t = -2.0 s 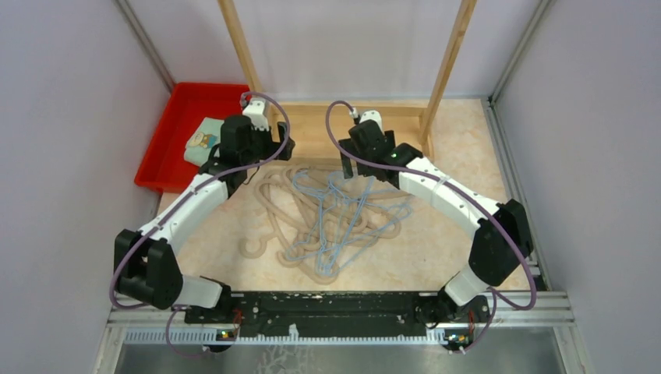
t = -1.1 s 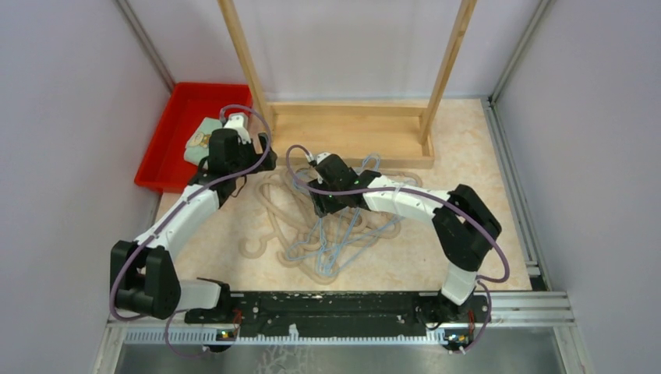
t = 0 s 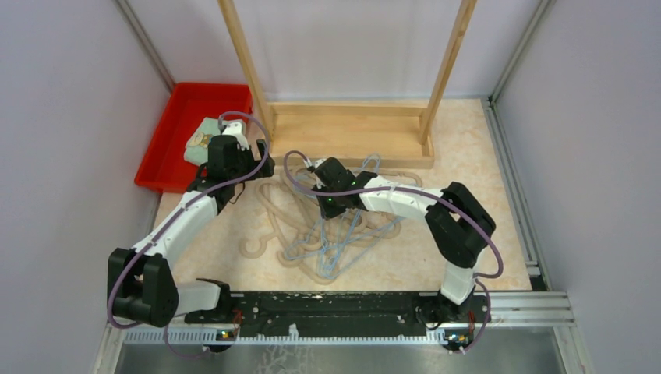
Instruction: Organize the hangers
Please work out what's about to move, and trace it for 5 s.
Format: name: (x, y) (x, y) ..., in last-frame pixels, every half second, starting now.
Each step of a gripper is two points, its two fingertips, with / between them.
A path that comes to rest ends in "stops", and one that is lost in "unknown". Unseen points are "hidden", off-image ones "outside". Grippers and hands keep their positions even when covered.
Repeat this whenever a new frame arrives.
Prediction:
blue wire hanger: (336, 212) (336, 212) (336, 212) (340, 211) (360, 201) (361, 161) (348, 79) (347, 53) (348, 54) (357, 42) (370, 37)
robot's right gripper: (322, 215)/(323, 215) (328, 208)/(331, 206) (334, 211)/(344, 208) (341, 218)/(351, 216) (349, 220)/(349, 220) (346, 186)/(346, 185) (329, 57)/(329, 58) (335, 51)/(335, 51) (332, 69)/(332, 69) (345, 32)/(346, 33) (361, 35)/(362, 36)

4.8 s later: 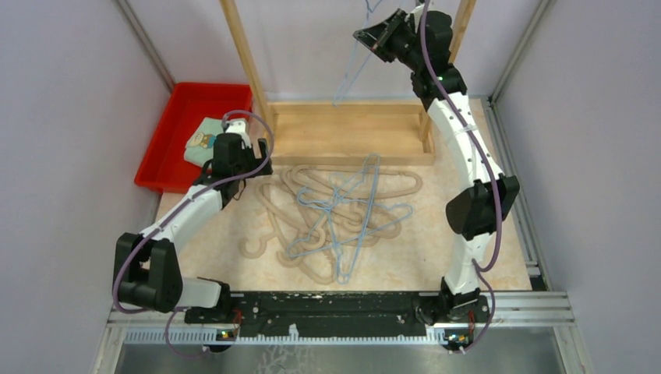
blue wire hanger: (365, 35) (380, 41) (365, 50) (383, 47) (378, 51) (383, 51) (388, 50) (377, 51) (373, 51) stops
blue wire hanger: (348, 215) (348, 215) (348, 215) (348, 215) (348, 215) (348, 215) (348, 215) (348, 214) (346, 208) (326, 146) (327, 120)
robot's left gripper: (242, 163)/(270, 161) (241, 163)/(269, 161) (246, 167)/(273, 164) (250, 170)/(276, 166) (250, 181)/(276, 176) (248, 180)/(274, 176) (246, 185)/(272, 180) (245, 187)/(272, 181) (244, 186)/(271, 180) (244, 182)/(270, 176) (243, 181)/(270, 174)
robot's right gripper: (356, 35)/(357, 35) (365, 48)/(376, 58) (391, 83)/(415, 89) (352, 204)/(371, 195) (334, 231)/(347, 223) (328, 234)/(337, 228) (328, 234)/(334, 230) (336, 235)/(339, 234) (340, 217)/(341, 216) (326, 146)/(327, 145) (329, 124)/(330, 124)

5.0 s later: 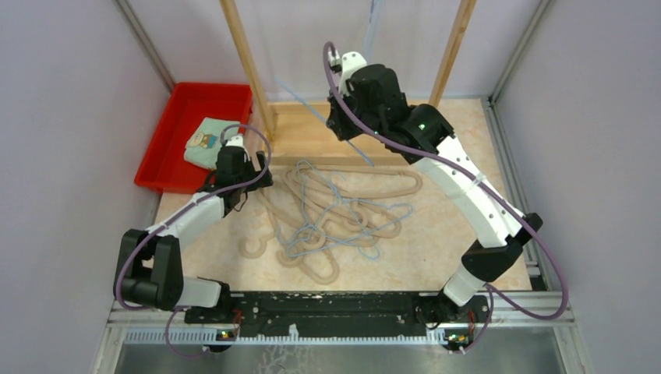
blue wire hanger: (327, 119) (343, 57) (357, 47) (346, 45) (320, 47) (339, 50) (334, 47) (328, 52) (330, 51) (328, 50) (325, 50)
robot's right gripper: (329, 121)/(330, 121) (340, 59)/(341, 59) (352, 33)/(353, 33) (345, 51)/(347, 51) (342, 65)/(368, 65) (327, 168)/(345, 155) (330, 223)/(341, 211) (328, 241)/(335, 231) (328, 243)/(334, 236) (331, 237)/(332, 236) (327, 219)/(328, 218)

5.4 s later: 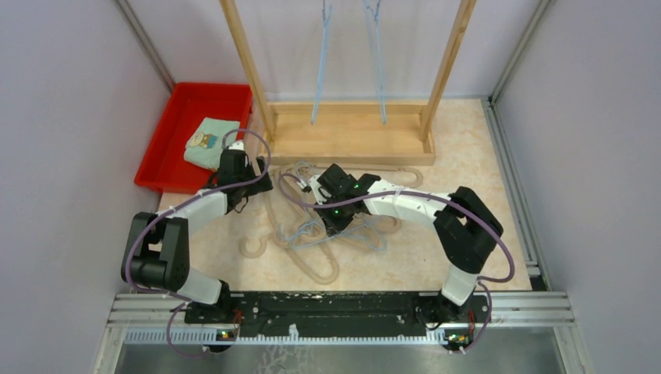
blue wire hanger: (329, 215) (329, 216) (329, 217) (330, 213) (326, 192) (321, 172) (318, 147) (336, 108) (371, 75) (384, 72) (390, 76)
robot's right gripper: (330, 232)/(331, 230) (326, 233)/(330, 228) (330, 240)/(335, 233) (331, 238)/(332, 238) (322, 209)/(323, 208) (317, 169)/(317, 169) (327, 159)/(327, 159) (331, 122)/(331, 121) (382, 81)/(383, 81) (392, 76)/(392, 76) (401, 87)/(401, 87)

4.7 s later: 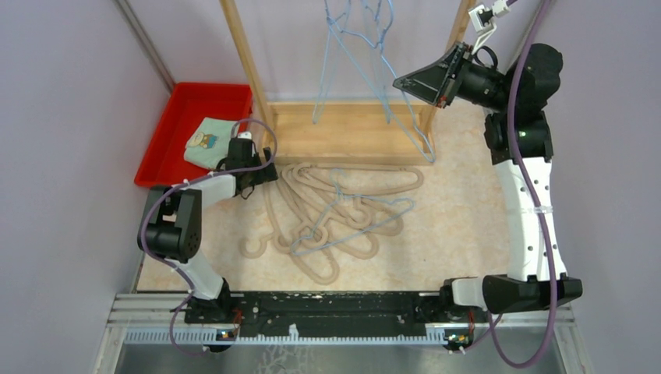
blue wire hanger: (387, 72) (392, 78) (397, 56) (382, 44) (374, 42) (370, 44) (368, 46) stops
robot's left gripper: (250, 179)/(275, 173) (252, 179)/(276, 173) (252, 178)/(276, 172) (251, 180)/(276, 174) (248, 184)/(273, 177) (247, 184)/(272, 177) (248, 184)/(273, 177) (249, 186)/(274, 179) (284, 182)/(305, 186) (310, 206)/(321, 214) (317, 217)/(327, 223)
robot's right gripper: (394, 80)/(395, 80) (404, 85)/(404, 84) (403, 52)/(403, 52) (372, 34)/(372, 34) (366, 42)/(366, 42) (375, 42)/(390, 44) (325, 109)/(345, 95) (308, 202)/(321, 187) (331, 202)/(349, 192) (358, 183)/(379, 177) (370, 190)/(392, 184)

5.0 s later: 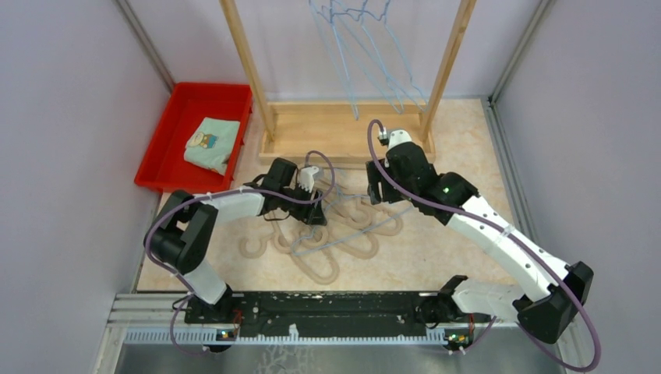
blue wire hanger: (346, 216) (346, 216) (349, 220) (336, 202) (319, 177) (312, 182) (318, 164) (314, 154) (295, 127) (274, 83) (270, 53)
beige plastic hanger: (358, 185) (358, 185) (358, 185) (355, 185) (350, 186) (349, 186) (347, 186) (344, 190) stops
robot's left gripper: (317, 217)/(327, 223) (319, 217)/(326, 221) (325, 222)/(325, 222) (322, 212)/(322, 212) (299, 185)/(299, 185) (289, 191)/(289, 191) (294, 169)/(294, 169) (292, 161)/(292, 161) (277, 140)/(277, 140) (253, 97)/(253, 97) (252, 67)/(252, 67)
robot's right gripper: (370, 190)/(392, 184) (373, 191)/(395, 185) (374, 194)/(396, 189) (374, 196)/(396, 191) (380, 191)/(403, 185) (380, 187)/(403, 181) (379, 187)/(402, 181) (378, 187)/(400, 181) (378, 187)/(400, 181) (378, 182)/(401, 175) (377, 179)/(400, 173)

